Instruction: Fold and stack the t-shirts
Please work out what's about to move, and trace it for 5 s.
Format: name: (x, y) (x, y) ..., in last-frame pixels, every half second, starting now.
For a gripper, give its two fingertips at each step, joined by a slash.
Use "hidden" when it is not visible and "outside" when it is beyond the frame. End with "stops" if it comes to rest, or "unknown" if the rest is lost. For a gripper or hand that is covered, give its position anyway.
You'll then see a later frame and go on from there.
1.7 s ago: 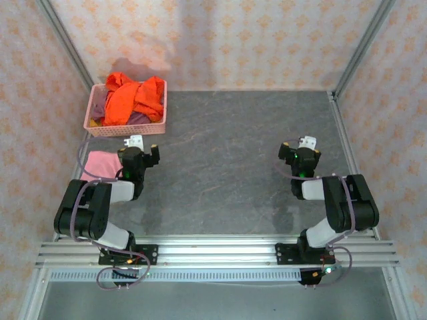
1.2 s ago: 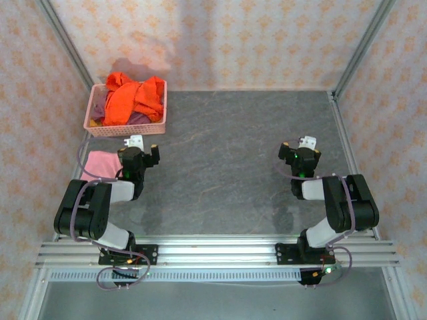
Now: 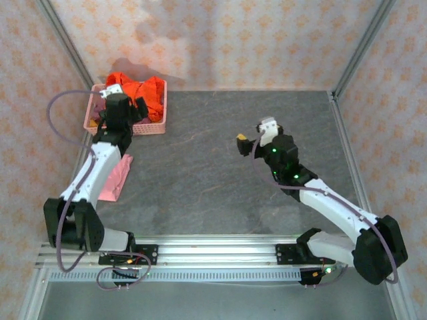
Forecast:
orange t-shirt: (133, 99) (133, 99) (134, 98) (137, 96) (139, 94) (172, 105) (191, 125) (193, 134) (191, 134) (191, 134) (206, 134)
robot's left gripper: (113, 109)/(138, 101) (104, 101)/(126, 90) (124, 103)/(127, 101) (121, 89)/(121, 89) (135, 60)/(135, 60) (200, 79)/(200, 79) (222, 112)/(247, 119) (146, 123)/(173, 117) (119, 145)/(146, 135) (118, 149)/(144, 139) (125, 149)/(151, 140)
robot's right gripper: (239, 139)/(262, 125) (195, 147)/(212, 127) (185, 148)/(202, 127) (184, 146)/(201, 127) (184, 147)/(201, 129) (193, 152)/(210, 133) (216, 158)/(235, 136) (204, 146)/(225, 133) (184, 149)/(194, 140) (190, 145)/(190, 145) (226, 123)/(226, 123)

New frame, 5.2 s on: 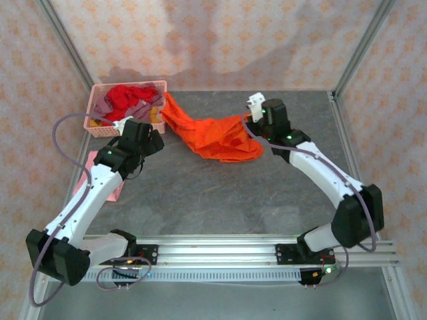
orange t-shirt: (213, 134) (235, 139) (241, 141) (241, 141) (246, 132) (252, 122) (257, 112) (234, 131) (240, 97) (236, 132) (235, 143)
robot's left gripper: (130, 148)/(155, 139) (140, 147)/(162, 135) (179, 126)/(197, 118) (201, 118)/(212, 111) (206, 117)/(206, 117) (190, 68)/(190, 68) (152, 66)/(152, 66) (168, 57)/(168, 57) (150, 78)/(150, 78) (146, 171)/(169, 160) (147, 160)/(168, 149)
robot's right gripper: (249, 117)/(249, 117) (287, 139)/(287, 139) (293, 144)/(293, 144) (290, 144)/(290, 144) (290, 144)/(290, 144) (308, 96)/(308, 96) (337, 98)/(337, 98) (305, 86)/(305, 86) (312, 81)/(312, 81) (283, 149)/(308, 150) (264, 164)/(283, 167)

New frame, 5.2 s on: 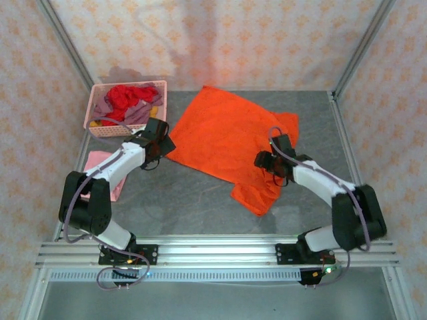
orange t-shirt: (235, 143) (238, 141) (245, 135) (245, 135) (245, 135) (245, 135) (246, 135) (243, 139) (242, 140) stops
robot's left gripper: (147, 158)/(168, 146) (147, 160)/(167, 147) (167, 160)/(177, 151) (171, 161)/(176, 154) (181, 163)/(188, 155) (185, 156)/(185, 156) (185, 142)/(185, 142) (179, 162)/(179, 162) (177, 170)/(177, 170) (177, 170)/(177, 170) (174, 166)/(174, 166)
robot's right gripper: (257, 163)/(270, 166) (268, 146)/(277, 150) (273, 132)/(286, 138) (281, 145)/(296, 152) (281, 154)/(296, 161) (286, 153)/(300, 161) (290, 164)/(305, 171) (286, 182)/(300, 189) (288, 195)/(297, 202) (291, 194)/(292, 194) (305, 183)/(305, 183)

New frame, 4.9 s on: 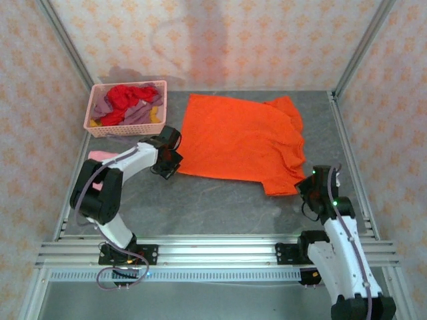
orange t-shirt: (243, 142) (244, 147) (239, 153) (239, 154) (238, 154) (240, 145) stops
robot's left gripper: (176, 169)/(176, 169) (169, 167)/(169, 167) (164, 176)/(166, 173) (163, 157)/(183, 143) (184, 163)/(204, 153) (184, 165)/(203, 155) (181, 157)/(200, 147) (163, 163)/(183, 151) (160, 168)/(180, 156) (157, 171)/(177, 159) (158, 172)/(177, 159)
robot's right gripper: (301, 188)/(301, 188) (303, 191)/(303, 191) (289, 199)/(295, 206) (291, 171)/(299, 178) (287, 149)/(292, 152) (281, 122)/(291, 128) (279, 118)/(294, 126) (278, 174)/(287, 176) (275, 192)/(277, 193) (273, 200)/(276, 202) (278, 188)/(292, 197)

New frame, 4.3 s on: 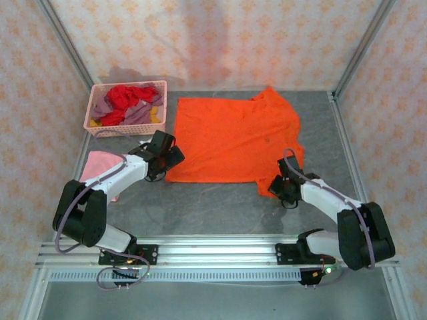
robot's left gripper: (159, 169)/(178, 157) (157, 171)/(177, 159) (161, 183)/(178, 169) (163, 183)/(179, 167) (163, 183)/(180, 168) (164, 183)/(180, 168) (164, 183)/(180, 168) (164, 183)/(180, 168) (165, 182)/(174, 171) (168, 183)/(173, 176) (171, 181)/(171, 181)
robot's right gripper: (274, 193)/(274, 193) (269, 197)/(281, 204) (290, 196)/(301, 207) (285, 205)/(292, 213) (286, 208)/(290, 211) (281, 199)/(290, 206) (286, 200)/(295, 207) (287, 201)/(287, 201) stops

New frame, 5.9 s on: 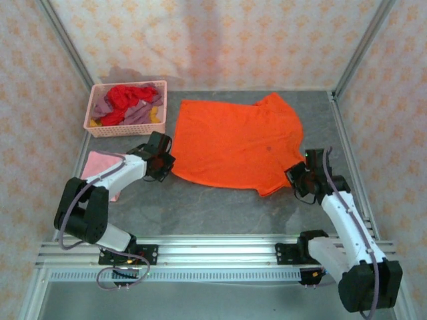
orange t-shirt: (240, 144) (239, 140) (238, 137) (237, 134) (237, 132) stops
robot's left gripper: (170, 167)/(170, 167) (169, 159)/(169, 159) (171, 152)/(171, 152) (171, 144)/(171, 144) (171, 142)/(171, 142) (171, 140)/(171, 140) (172, 139)/(172, 139) (172, 138)/(172, 138) (172, 139)/(172, 139) (165, 146)/(179, 131) (180, 137)/(195, 125)
robot's right gripper: (286, 177)/(286, 177) (286, 163)/(286, 163) (287, 149)/(287, 149) (290, 138)/(290, 138) (287, 131)/(287, 131) (286, 132)/(286, 132) (285, 131)/(285, 131) (284, 128)/(284, 128) (282, 129)/(282, 129) (277, 122)/(288, 131) (287, 141)/(300, 147)

